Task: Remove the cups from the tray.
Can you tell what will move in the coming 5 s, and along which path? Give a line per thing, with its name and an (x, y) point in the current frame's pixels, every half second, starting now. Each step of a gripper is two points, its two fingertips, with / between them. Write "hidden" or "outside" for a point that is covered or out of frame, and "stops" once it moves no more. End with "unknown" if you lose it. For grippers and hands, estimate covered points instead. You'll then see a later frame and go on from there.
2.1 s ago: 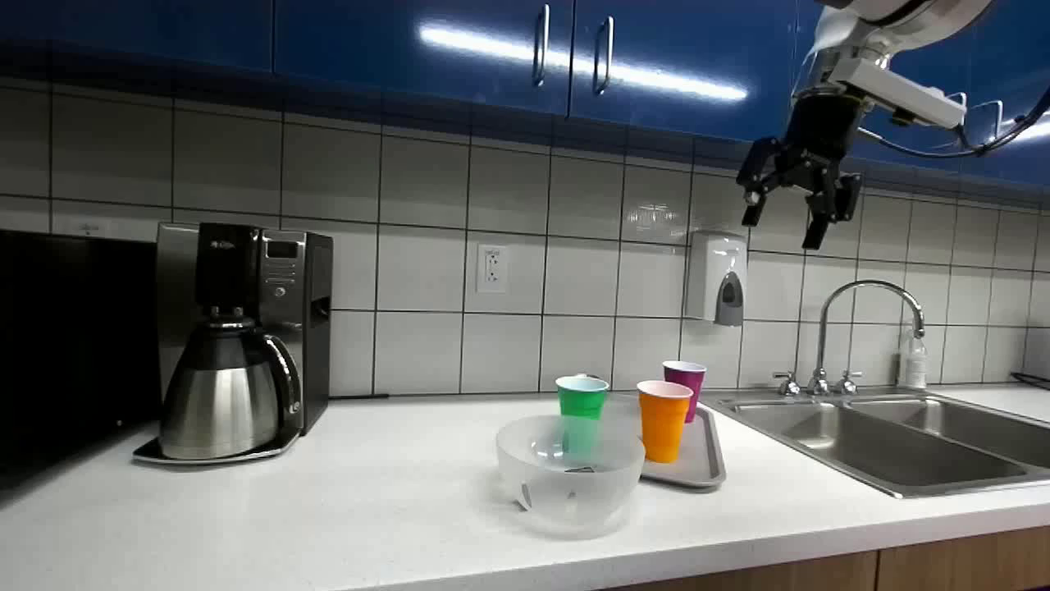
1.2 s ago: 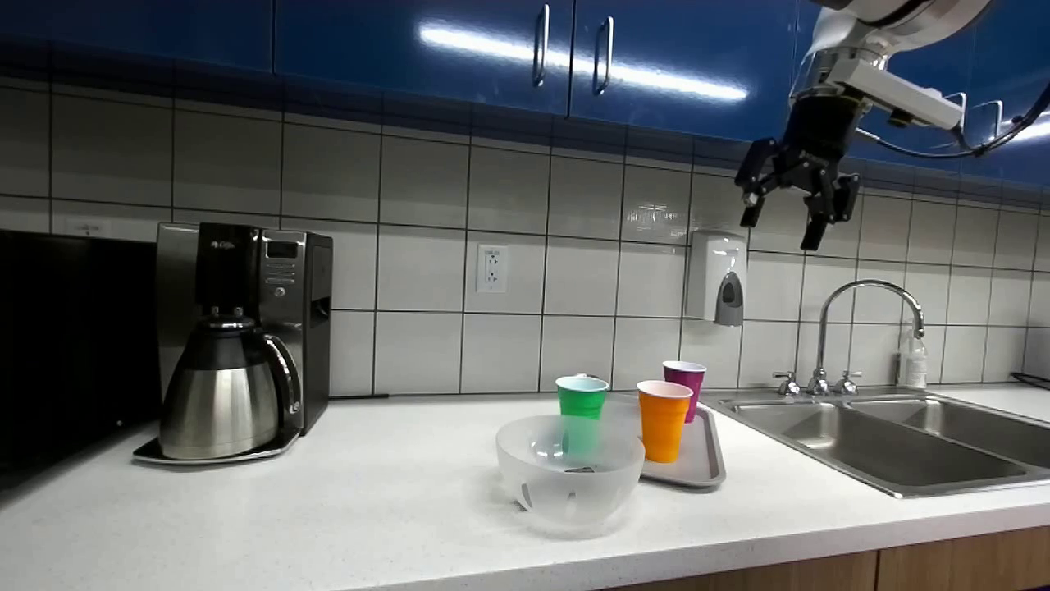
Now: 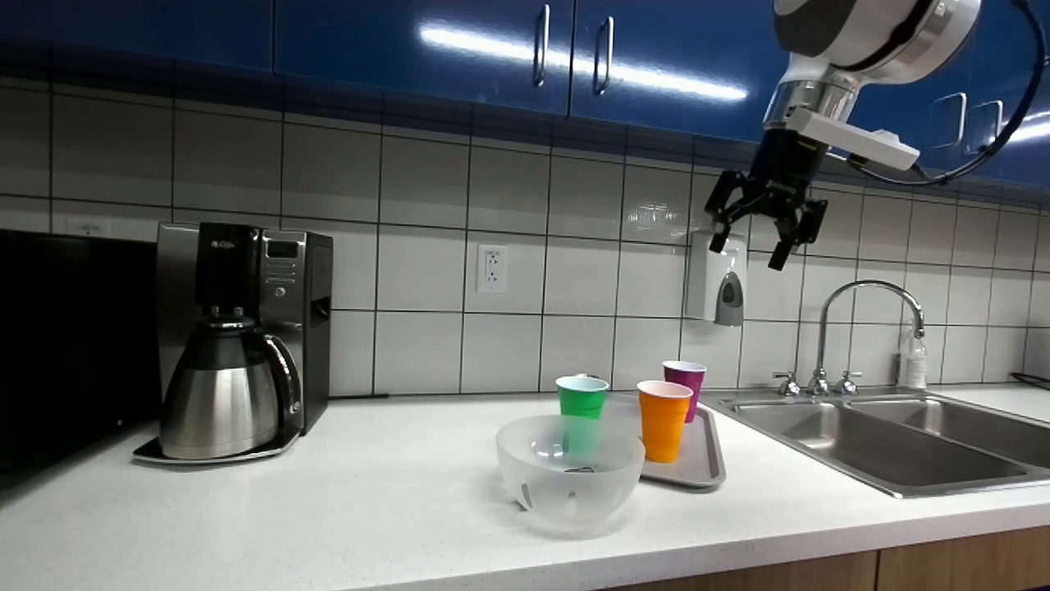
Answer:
gripper: (772, 268)/(719, 254) (768, 285)/(715, 273) (757, 308)/(706, 297) (750, 329)/(700, 320) (743, 349)/(694, 341) (734, 366)/(686, 359) (724, 385)/(677, 379) (719, 395)/(672, 390) (720, 405)/(673, 400) (717, 412)/(675, 408) (702, 415)/(687, 414)

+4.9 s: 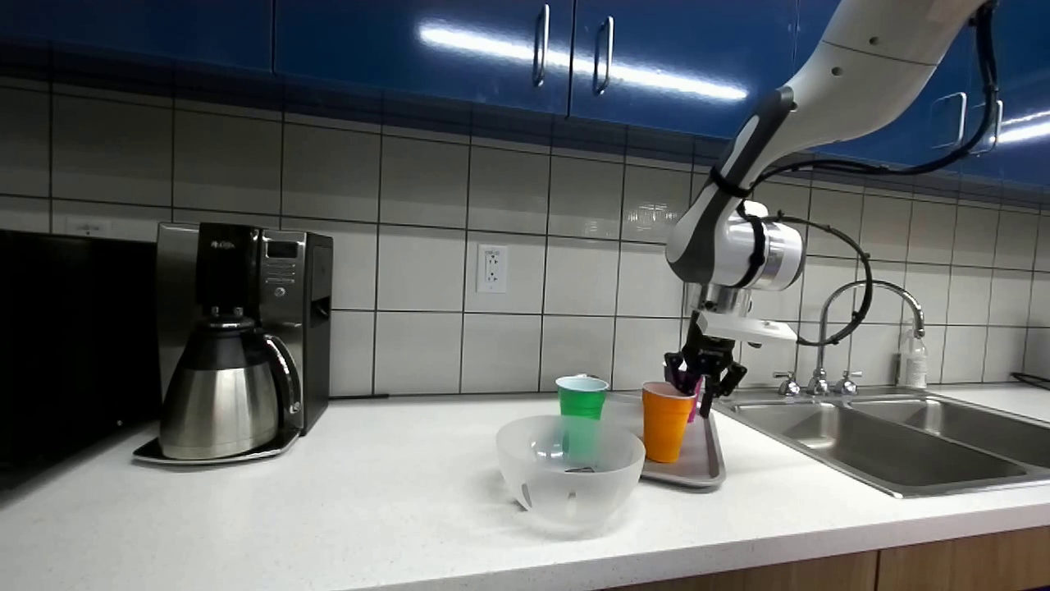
orange plastic cup: (666, 422) (671, 420) (693, 415) (716, 410) (739, 404) (762, 399) (781, 401) (793, 416) (804, 431) (809, 440) (809, 440)
gripper: (704, 415)/(685, 414) (692, 411)/(691, 410) (688, 387)/(686, 387) (703, 370)/(702, 370) (740, 371)/(738, 371) (779, 381)/(777, 381) (810, 393)/(808, 393) (823, 410)/(822, 410) (828, 421)/(826, 421) (847, 426)/(812, 420) (857, 412)/(801, 403)

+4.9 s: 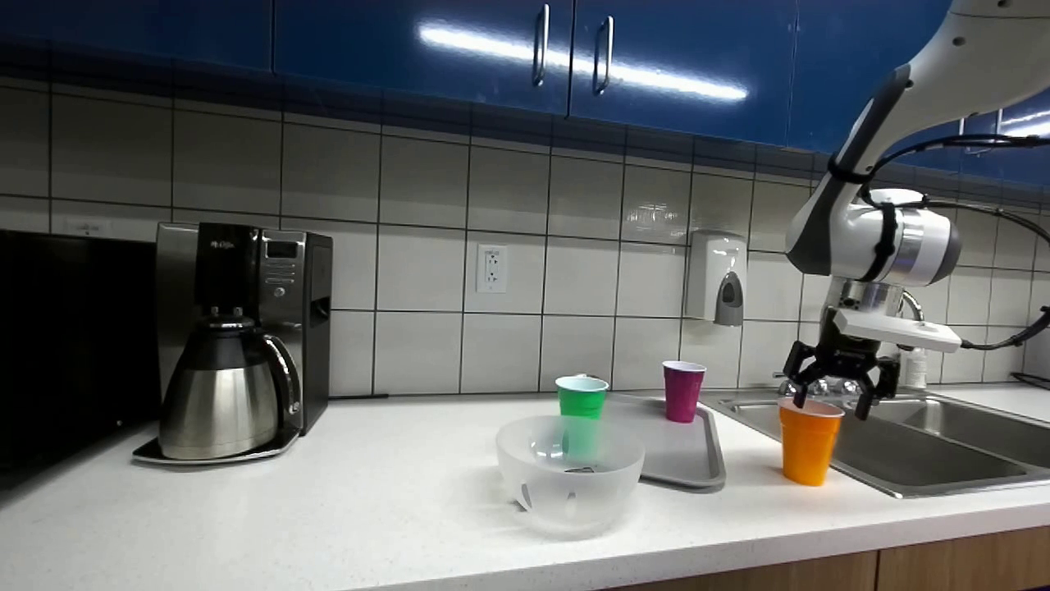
gripper: (858, 417)/(802, 408) (853, 392)/(798, 383) (842, 369)/(789, 360) (817, 355)/(766, 346) (793, 362)/(746, 353) (768, 367)/(725, 358) (753, 372)/(712, 362) (729, 375)/(691, 365) (722, 390)/(686, 382) (709, 396)/(688, 391) (695, 394)/(694, 394)

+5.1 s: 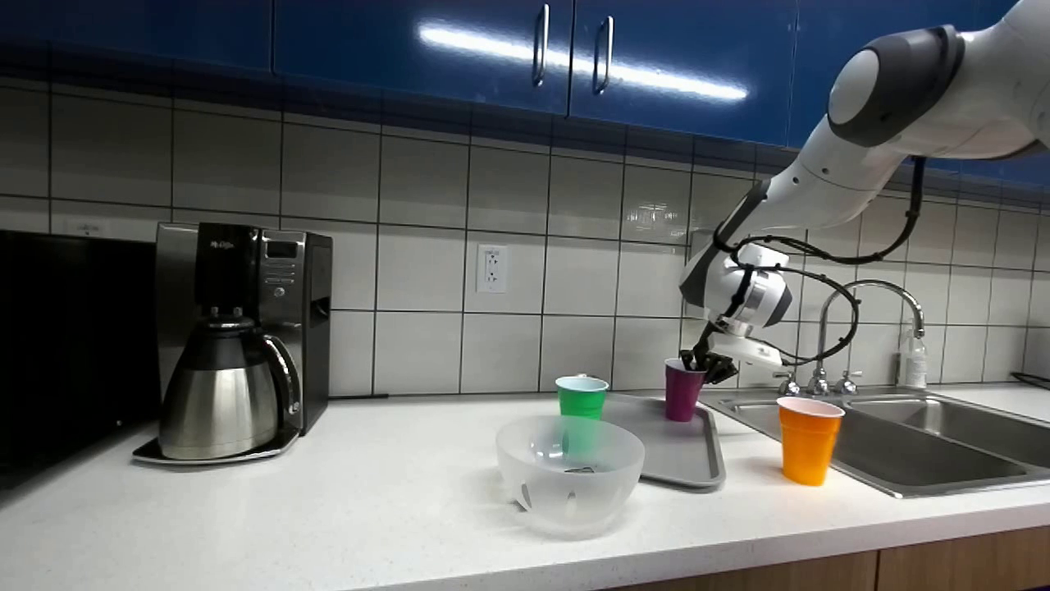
purple plastic cup: (682, 389) (682, 380) (688, 369) (708, 366) (726, 370) (742, 383) (754, 397) (762, 405) stops
gripper: (694, 394)/(693, 393) (692, 386)/(692, 386) (698, 374)/(697, 374) (718, 371)/(717, 371) (738, 374)/(737, 374) (754, 389)/(753, 389) (768, 402)/(767, 402) (780, 411)/(774, 409) (795, 412)/(764, 405) (803, 405)/(758, 396) (796, 387)/(752, 379)

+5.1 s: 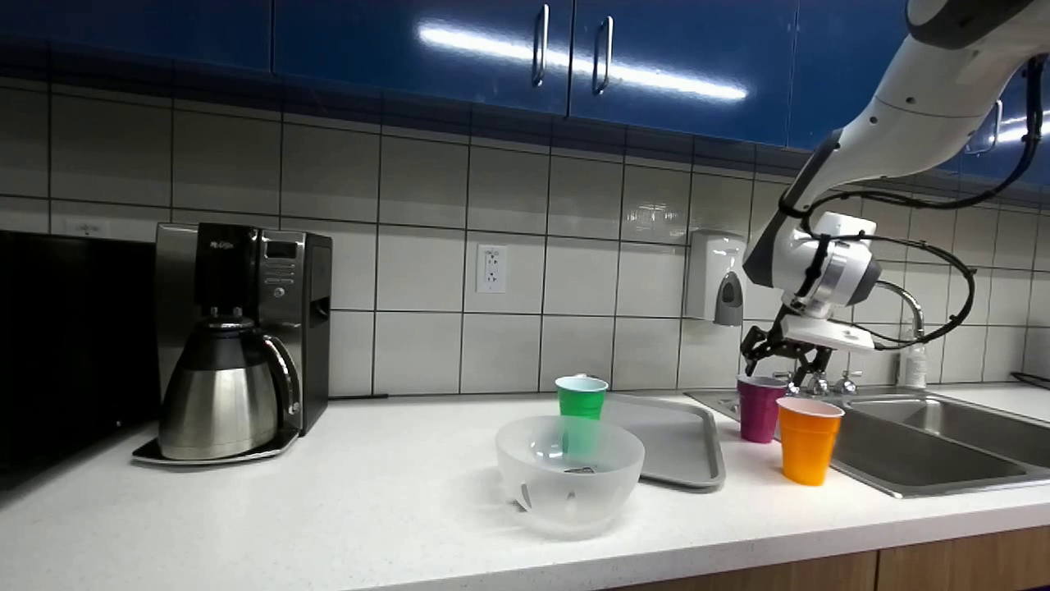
gripper: (794, 384)/(751, 376) (784, 358)/(742, 350) (759, 345)/(718, 338) (720, 344)/(679, 334) (687, 346)/(647, 333) (654, 351)/(615, 337) (636, 366)/(596, 352) (629, 388)/(588, 378) (638, 395)/(597, 388) (633, 399)/(592, 394) (626, 407)/(590, 403)

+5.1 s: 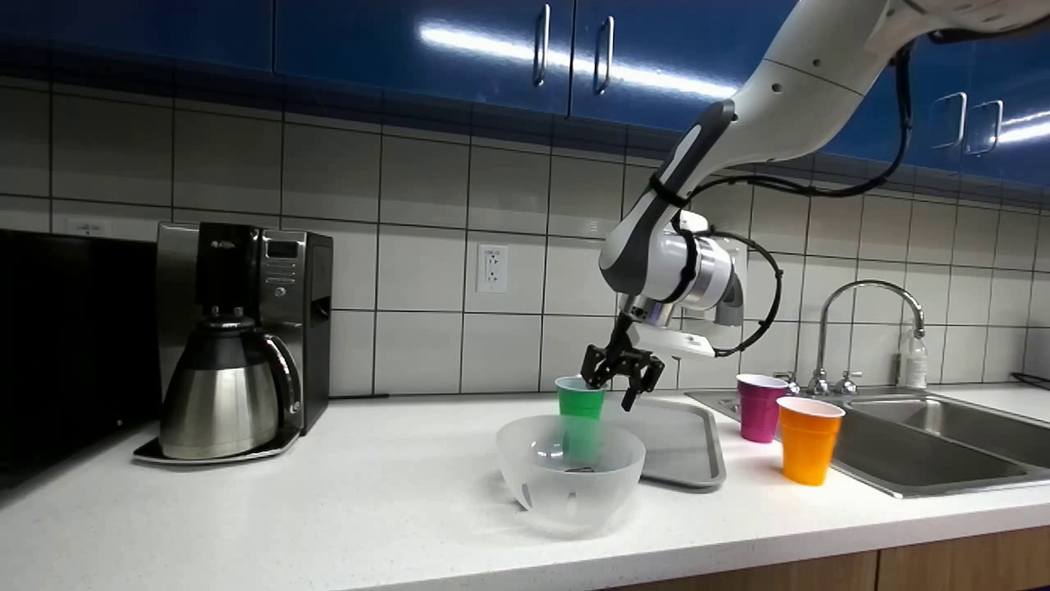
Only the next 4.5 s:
green plastic cup: (581, 415) (585, 415) (588, 411) (590, 406) (588, 394) (576, 381) (557, 373) (533, 375) (515, 382) (504, 387)
gripper: (624, 408)/(591, 405) (609, 409)/(600, 408) (603, 403)/(602, 403) (605, 397)/(603, 397) (606, 386)/(605, 386) (593, 372)/(592, 371) (574, 366)/(573, 366) (549, 367)/(548, 367) (526, 371)/(525, 371) (521, 378)/(520, 378)

